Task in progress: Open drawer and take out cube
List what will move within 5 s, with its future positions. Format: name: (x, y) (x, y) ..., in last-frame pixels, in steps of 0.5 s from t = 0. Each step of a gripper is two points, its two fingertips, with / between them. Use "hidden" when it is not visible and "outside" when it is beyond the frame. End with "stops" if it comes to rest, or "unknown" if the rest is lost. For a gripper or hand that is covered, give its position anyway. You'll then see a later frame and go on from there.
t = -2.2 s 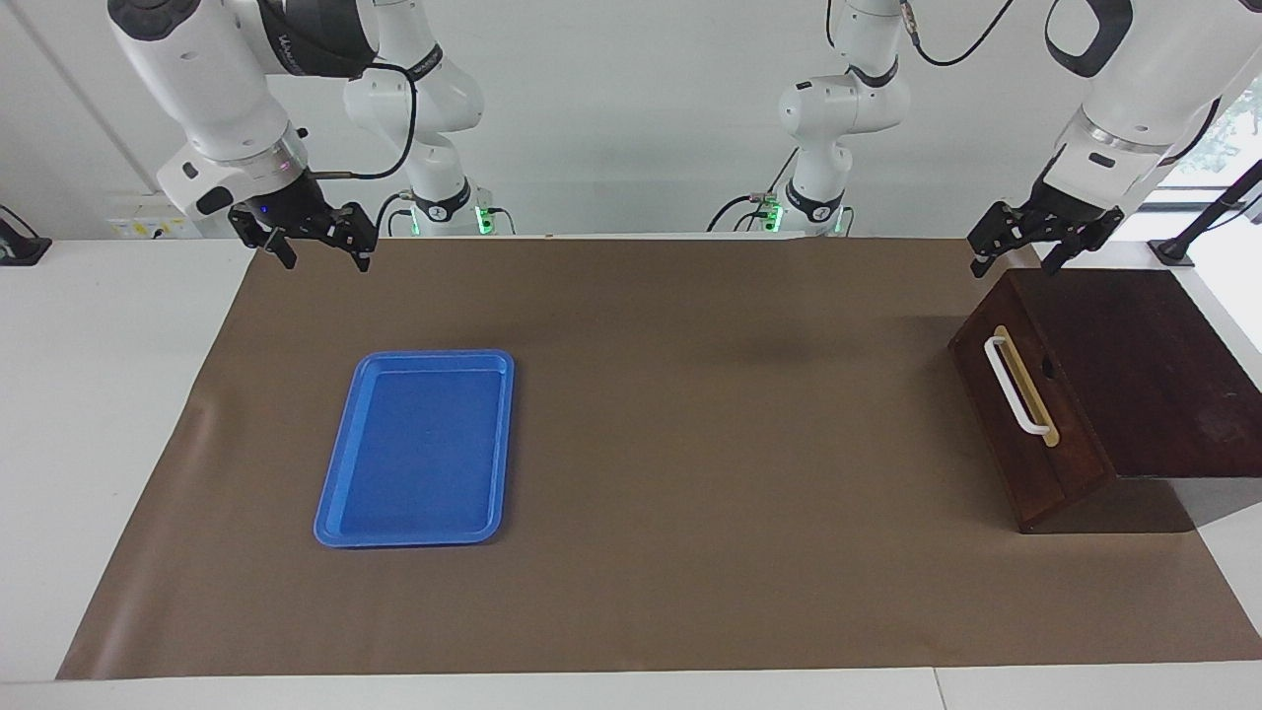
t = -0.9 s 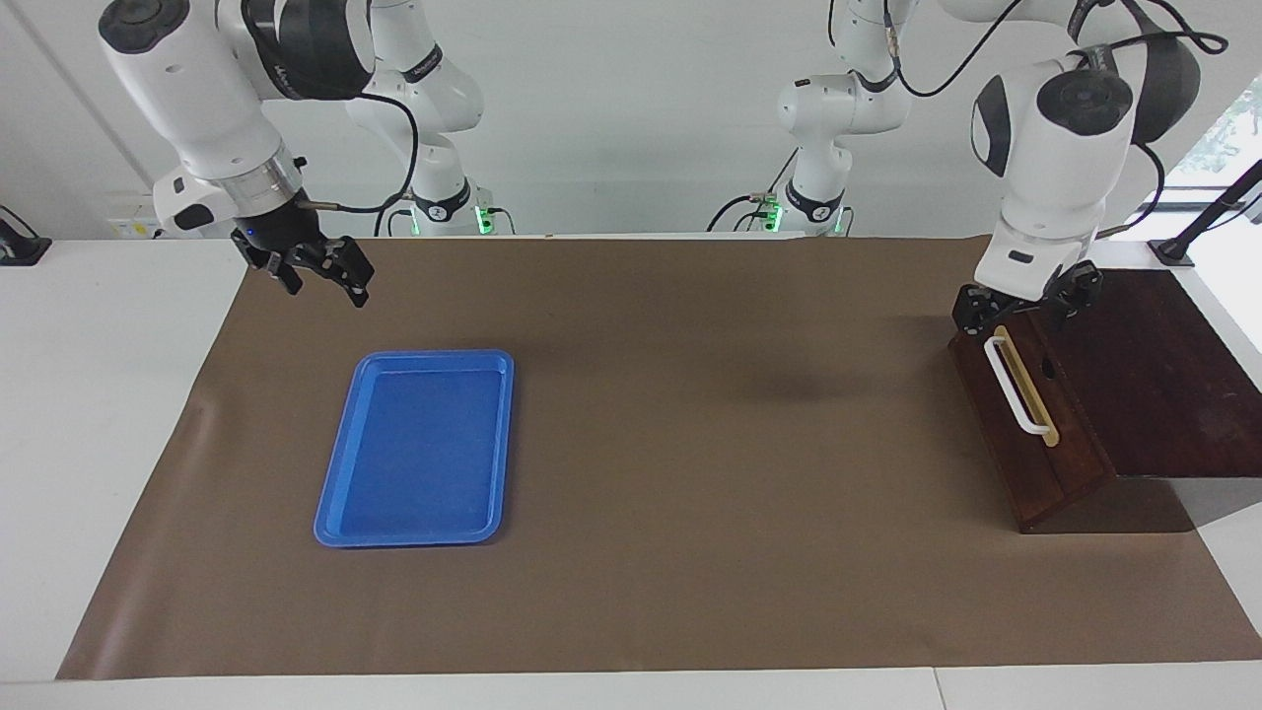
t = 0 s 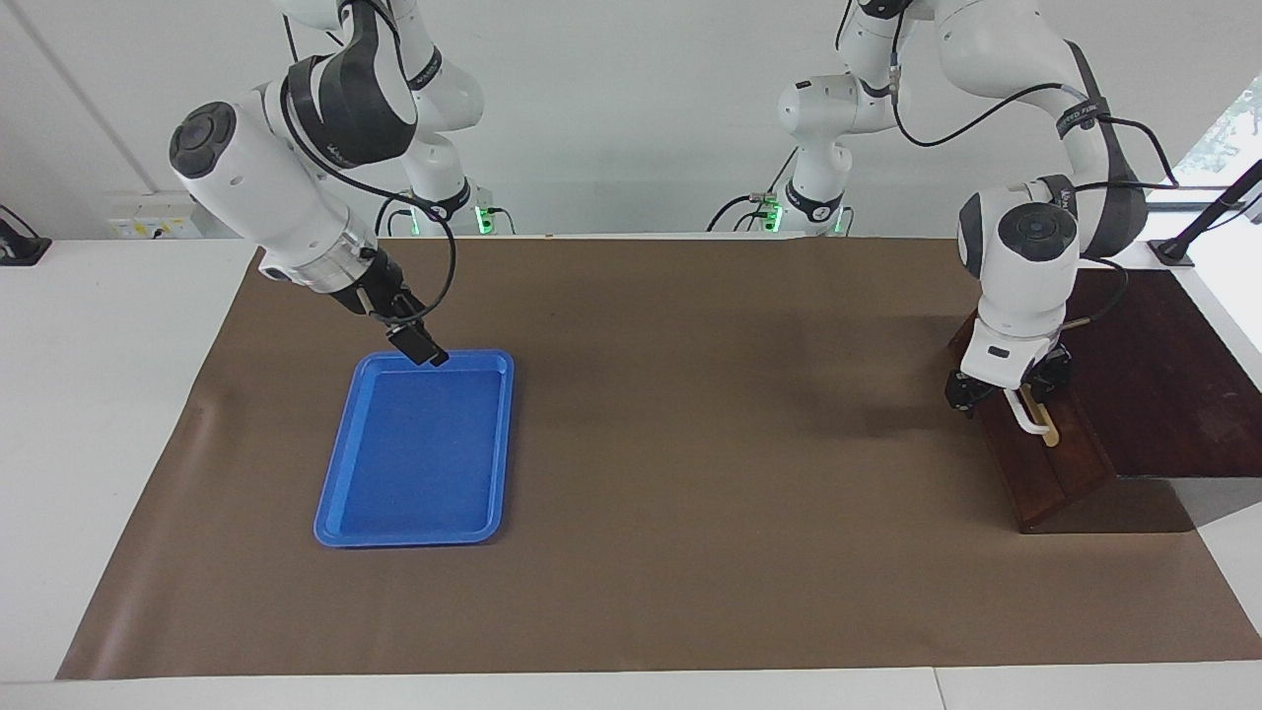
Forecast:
wooden drawer with white handle: (1104, 392) (1103, 392) (1074, 392) (1021, 392) (1002, 392) stops
robot's left gripper: (974, 413)/(1037, 398) (960, 419)/(1022, 405) (927, 429)/(987, 413) (874, 430)/(932, 414) (856, 429)/(913, 413) (867, 420)/(925, 400) (992, 377)/(1030, 339) (1054, 399)/(1036, 349) (1038, 398)/(1005, 349) (1014, 393)/(983, 345) (1004, 395)/(972, 349)
robot's right gripper: (420, 316)/(441, 360) (468, 340)/(477, 389) (516, 361)/(520, 412) (580, 349)/(590, 400) (595, 345)/(607, 395) (599, 349)/(605, 403) (607, 357)/(609, 411) (614, 358)/(618, 411) stops

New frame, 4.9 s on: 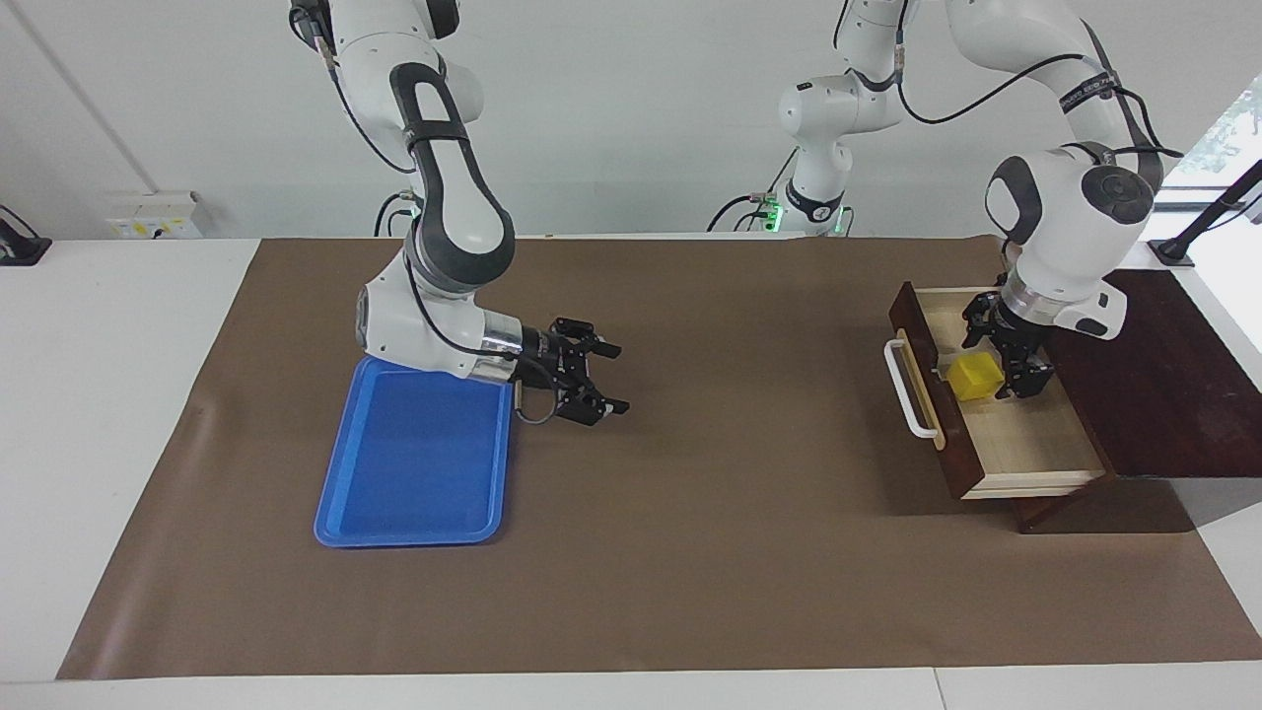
yellow cube: (974, 377) (972, 373) (974, 375) (950, 367) (858, 377) (806, 377) (788, 373) (780, 371) stops
robot's left gripper: (1005, 395)/(973, 349) (994, 389)/(975, 362) (1019, 388)/(998, 361) (958, 382)/(944, 350) (878, 393)/(858, 363) (831, 394)/(815, 364) (807, 393)/(795, 362) stops
robot's right gripper: (618, 356)/(626, 407) (615, 359)/(622, 410) (613, 359)/(618, 411) (608, 358)/(614, 410) (613, 355)/(619, 407) (633, 353)/(640, 404) (649, 347)/(658, 397) (681, 336)/(690, 385) (707, 328)/(717, 379) (731, 333)/(744, 384) (742, 331)/(757, 381)

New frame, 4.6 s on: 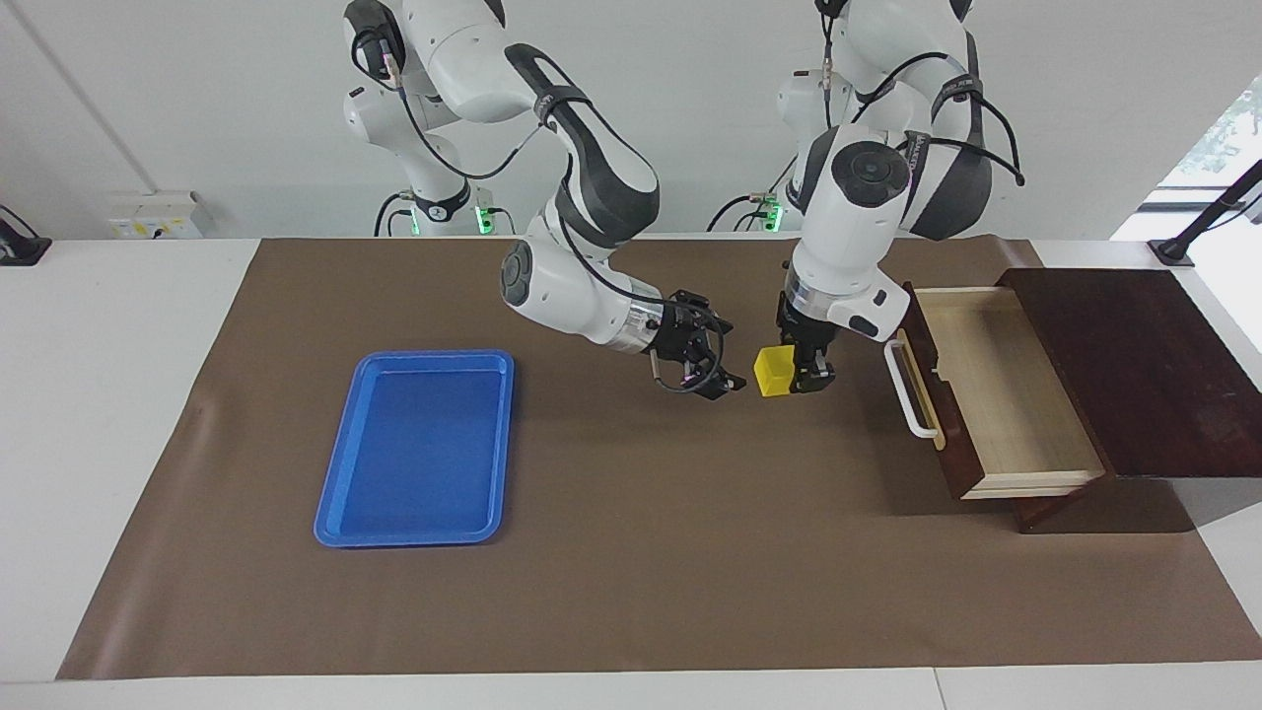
wooden drawer with white handle: (1002, 392) (1002, 392) (1002, 392) (1002, 392) (1002, 392) (1002, 392) (1002, 392) (1002, 392) (1002, 392) (1008, 392) (1029, 392)
yellow cube: (775, 371) (775, 371) (775, 371) (775, 371) (775, 371) (775, 369) (773, 369) (778, 371) (766, 385) (670, 410) (529, 431)
robot's left gripper: (799, 389)/(787, 359) (799, 389)/(787, 359) (799, 389)/(787, 359) (798, 390)/(787, 360) (798, 389)/(787, 359) (797, 388)/(786, 358) (794, 387)/(784, 357) (813, 396)/(792, 344) (874, 407)/(851, 355) (924, 412)/(901, 361) (967, 411)/(945, 360)
robot's right gripper: (733, 333)/(746, 384) (743, 331)/(758, 381) (742, 339)/(757, 390) (750, 346)/(766, 397) (762, 337)/(778, 387) (769, 343)/(783, 385) (770, 354)/(780, 384) (772, 359)/(781, 388) (770, 362)/(779, 391) (673, 400)/(681, 432) (513, 418)/(512, 454)

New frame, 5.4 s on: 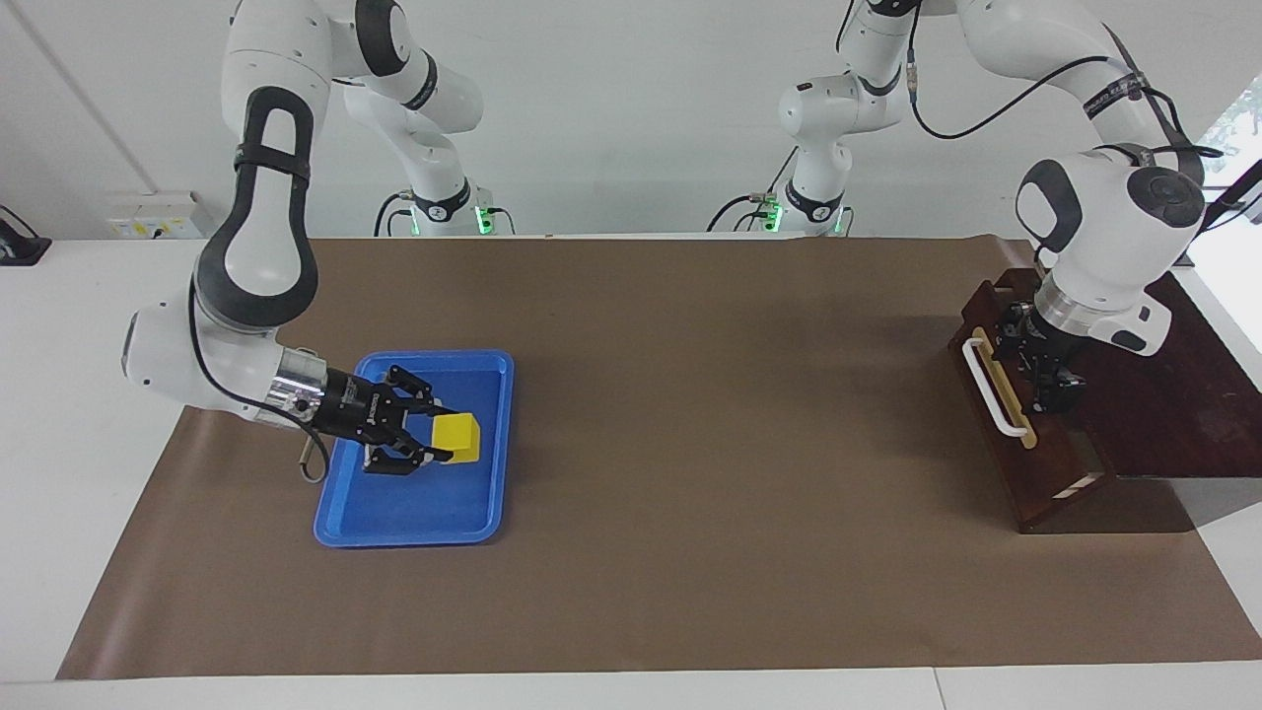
yellow cube: (455, 438) (439, 444) (435, 448) (434, 453) (437, 462) (443, 466) stops
robot's left gripper: (1033, 410)/(1003, 360) (1056, 406)/(1025, 357) (1055, 372)/(1042, 323) (1002, 297)/(1043, 268) (963, 278)/(1016, 261) (967, 273)/(1023, 261) stops
robot's right gripper: (456, 421)/(451, 456) (440, 429)/(432, 463) (442, 428)/(435, 460) (436, 438)/(429, 470) (437, 447)/(430, 478) (447, 455)/(440, 485) (449, 455)/(443, 485) (448, 447)/(440, 490) (441, 425)/(435, 473) (404, 357)/(409, 404) (344, 291)/(370, 324)

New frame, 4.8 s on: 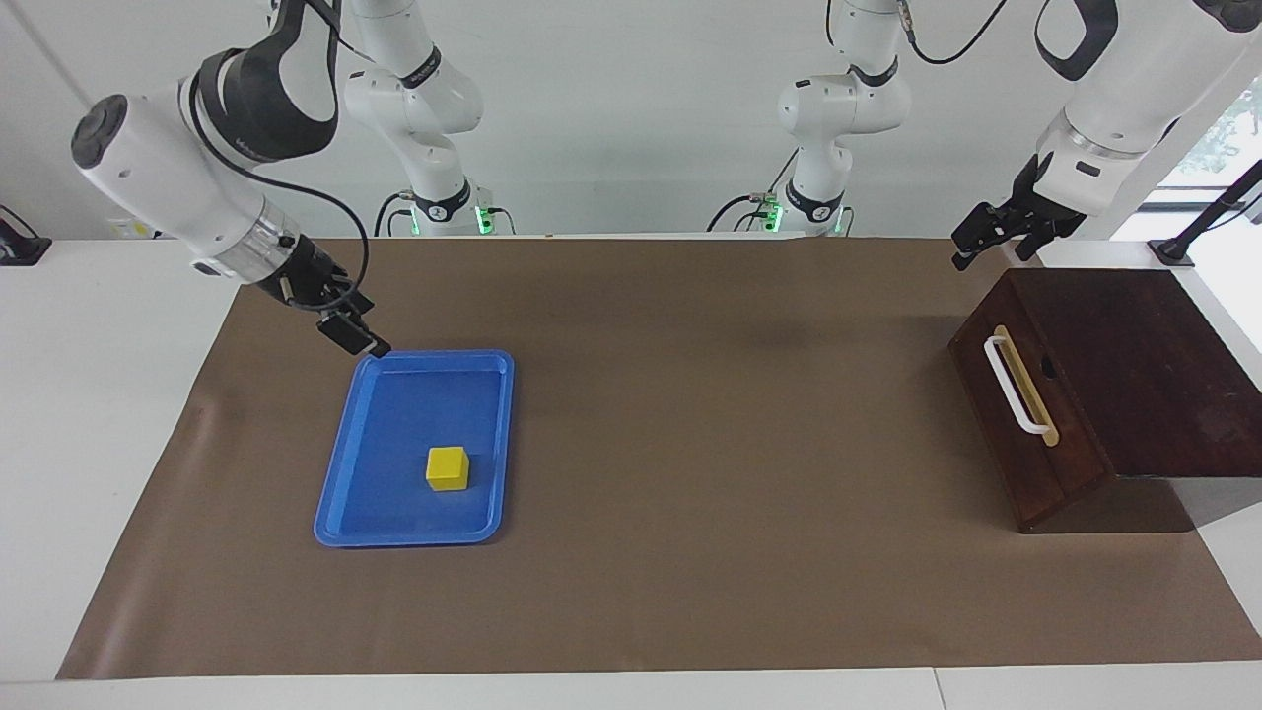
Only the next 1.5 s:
robot's right gripper: (368, 310)/(384, 351) (298, 261)/(346, 279) (259, 246)/(325, 253) (261, 249)/(330, 251)

